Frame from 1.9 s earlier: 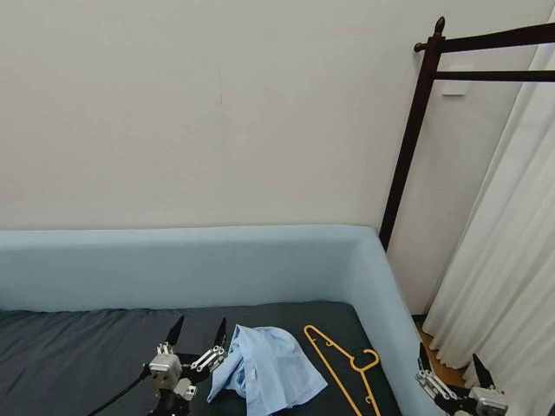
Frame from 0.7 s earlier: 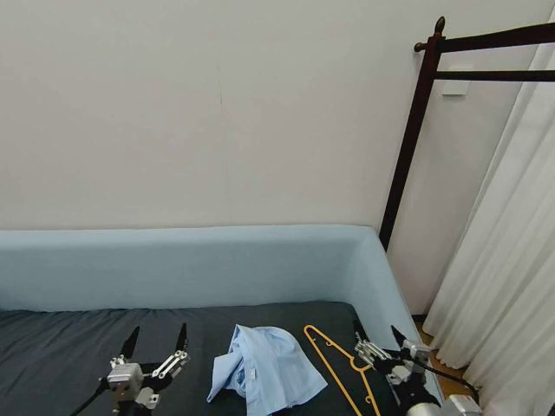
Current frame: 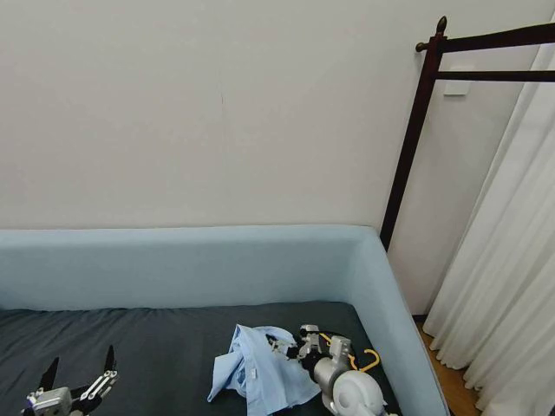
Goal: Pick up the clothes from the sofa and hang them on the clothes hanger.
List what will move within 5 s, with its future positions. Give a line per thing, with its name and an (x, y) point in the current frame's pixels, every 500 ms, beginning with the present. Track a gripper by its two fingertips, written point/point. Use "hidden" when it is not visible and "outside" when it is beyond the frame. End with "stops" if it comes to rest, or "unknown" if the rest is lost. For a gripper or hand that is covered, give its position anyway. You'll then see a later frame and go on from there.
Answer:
light blue shirt: (267, 369) (267, 369) (267, 369) (263, 366) (265, 333) (262, 276) (277, 348) (255, 364) stops
robot's left gripper: (71, 358)/(119, 347) (42, 367)/(96, 353) (39, 370)/(94, 356) (46, 368)/(100, 354) (42, 369)/(97, 355) (39, 368)/(93, 353) (56, 365)/(108, 351) (46, 368)/(99, 354) (29, 377)/(82, 363) (29, 394)/(85, 379) (0, 409)/(64, 389)
robot's right gripper: (309, 327)/(285, 323) (278, 342)/(255, 343) (272, 353)/(257, 357) (269, 340)/(267, 340) (266, 260)/(266, 260) (269, 153)/(269, 153) (273, 347)/(273, 347) (280, 397)/(273, 406) (297, 351)/(284, 381) (264, 322)/(245, 344) (269, 326)/(250, 344)

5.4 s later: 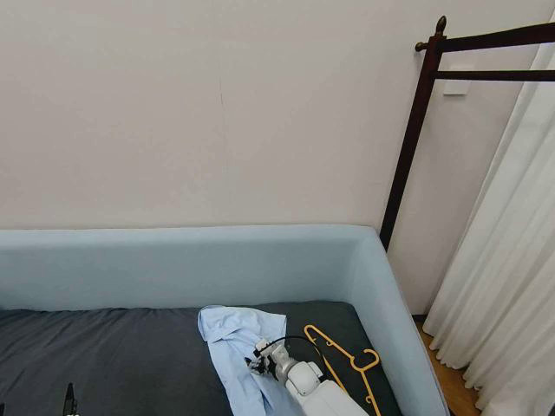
light blue shirt: (255, 366) (255, 366) (255, 354) (251, 322) (243, 283) (243, 299) (254, 381) (258, 382) stops
robot's left gripper: (3, 409)/(66, 389) (2, 410)/(66, 389) (18, 405)/(79, 385) (17, 399)/(79, 380) (18, 392)/(78, 373) (38, 384)/(92, 367) (44, 370)/(96, 357) (51, 373)/(101, 361) (45, 376)/(97, 363) (31, 379)/(86, 365) (35, 383)/(90, 368)
robot's right gripper: (263, 343)/(248, 356) (262, 351)/(258, 355) (256, 289)/(256, 289) (238, 224)/(237, 224) (231, 105)/(231, 105) (267, 202)/(267, 202) (302, 377)/(302, 377) (348, 362)/(338, 367) (319, 365)/(295, 387) (313, 363)/(301, 392) (315, 359)/(303, 386)

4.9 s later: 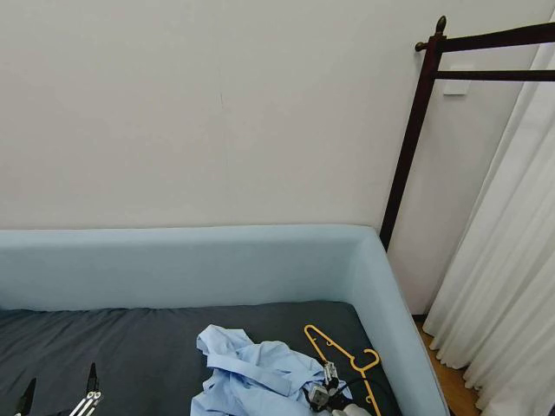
light blue shirt: (260, 382) (260, 382) (260, 382) (260, 380) (258, 371) (253, 349) (242, 323) (240, 308) (239, 305) (225, 307) (188, 284)
robot's left gripper: (35, 383)/(90, 368) (35, 383)/(90, 368) (35, 384)/(89, 369) (36, 384)/(89, 369) (48, 380)/(98, 366) (122, 348)/(160, 348) (174, 344)/(209, 354) (191, 340)/(223, 350) (204, 337)/(217, 340) (189, 328)/(189, 328) (81, 203)/(81, 203)
robot's right gripper: (316, 360)/(305, 388) (304, 357)/(292, 384) (297, 365)/(289, 385) (287, 364)/(284, 367) (275, 311)/(275, 311) (246, 239)/(246, 239) (235, 199)/(235, 199) (231, 180)/(231, 180) (230, 179)/(229, 179) (245, 171)/(244, 171) (268, 126)/(267, 126)

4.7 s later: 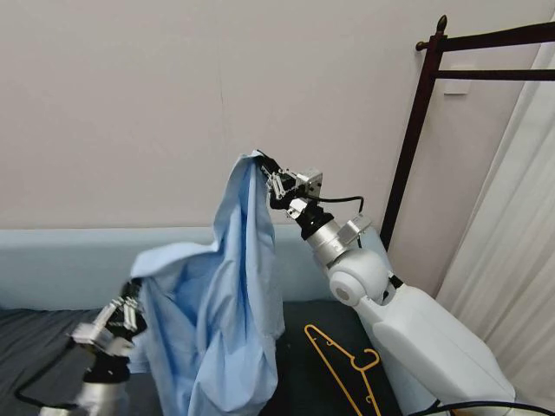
light blue shirt: (217, 308) (169, 269) (186, 270) (206, 338) (204, 360) (191, 370) (188, 372) stops
orange plastic hanger: (350, 375) (350, 375) (350, 375) (350, 375) (350, 375) (350, 375) (350, 375) (351, 375) (326, 352) (289, 336) (242, 363)
robot's left gripper: (153, 292)/(153, 292) (59, 176)/(60, 176) (54, 201)/(54, 201) (99, 277)/(99, 277) (103, 294)/(103, 294) (102, 293)/(103, 293) (97, 288)/(97, 288) (95, 283)/(95, 283) stops
robot's right gripper: (258, 158)/(257, 159) (279, 109)/(279, 109) (279, 161)/(279, 161) (272, 239)/(272, 239) (305, 297)/(291, 305) (358, 350)/(333, 358) (374, 377)/(350, 379) (373, 381)/(362, 382) (366, 372)/(364, 373) (312, 338)/(311, 339) (275, 353)/(274, 354)

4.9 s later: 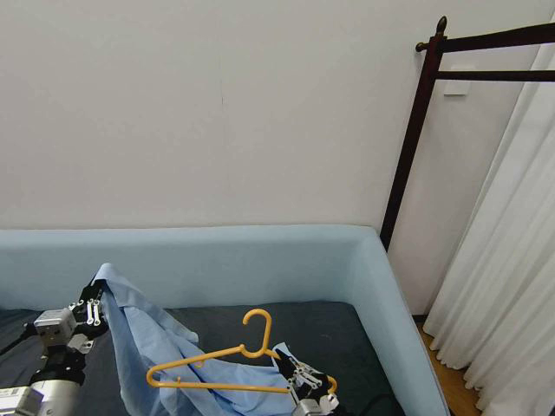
light blue shirt: (187, 368) (188, 369) (189, 369) (191, 370) (194, 368) (187, 351) (191, 337) (193, 335) (186, 335) (183, 333) (179, 342)
orange plastic hanger: (244, 364) (236, 357) (229, 350) (223, 345) (220, 334) (212, 295) (216, 270) (219, 271) (217, 274) (217, 269) (215, 278)
robot's left gripper: (97, 279)/(97, 279) (98, 282)/(99, 282) (100, 287)/(100, 287) (98, 289)/(98, 289) (124, 302)/(124, 302) (168, 321)/(168, 321) (180, 323)/(181, 323) (200, 302)/(200, 302) (201, 314)/(202, 315) (159, 309)/(183, 316) (131, 251)/(165, 282)
robot's right gripper: (280, 355)/(279, 356) (260, 350)/(259, 351) (256, 346)/(255, 347) (261, 338)/(260, 340) (247, 339)/(246, 340) (239, 295)/(237, 296) (251, 253)/(249, 254) (254, 266)/(253, 267) (239, 268)/(238, 269) (254, 254)/(252, 255) (245, 270)/(244, 271)

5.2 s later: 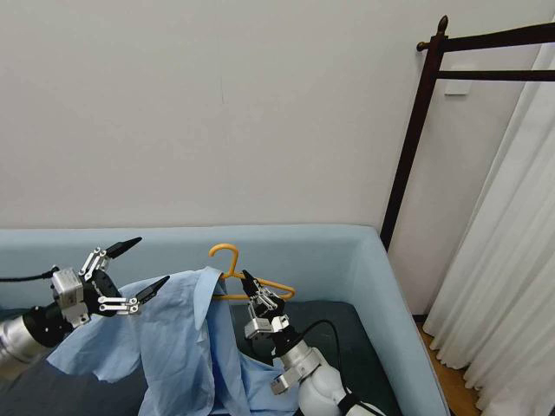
light blue shirt: (175, 345) (171, 345) (167, 346) (164, 348) (156, 349) (155, 370) (157, 388) (159, 392) (159, 391) (159, 391) (184, 375)
orange plastic hanger: (213, 283) (209, 281) (203, 280) (197, 279) (186, 277) (167, 304) (148, 333) (147, 339) (146, 337) (146, 337) (152, 344)
robot's left gripper: (140, 242)/(165, 278) (131, 257)/(138, 294) (147, 282)/(150, 304) (149, 301)/(149, 304) (138, 295)/(139, 298) (123, 316)/(124, 319) (99, 356)/(99, 359) (105, 361)/(105, 363) (105, 360)/(106, 362) (104, 359)/(105, 361) (110, 363)/(110, 365)
robot's right gripper: (246, 274)/(245, 275) (245, 272)/(244, 273) (235, 272)/(233, 273) (229, 270)/(228, 271) (234, 281)/(218, 294) (279, 327)/(254, 346) (273, 345)/(254, 363) (265, 358)/(248, 380) (266, 364)/(259, 374) (260, 366)/(260, 366) (282, 301)/(281, 301)

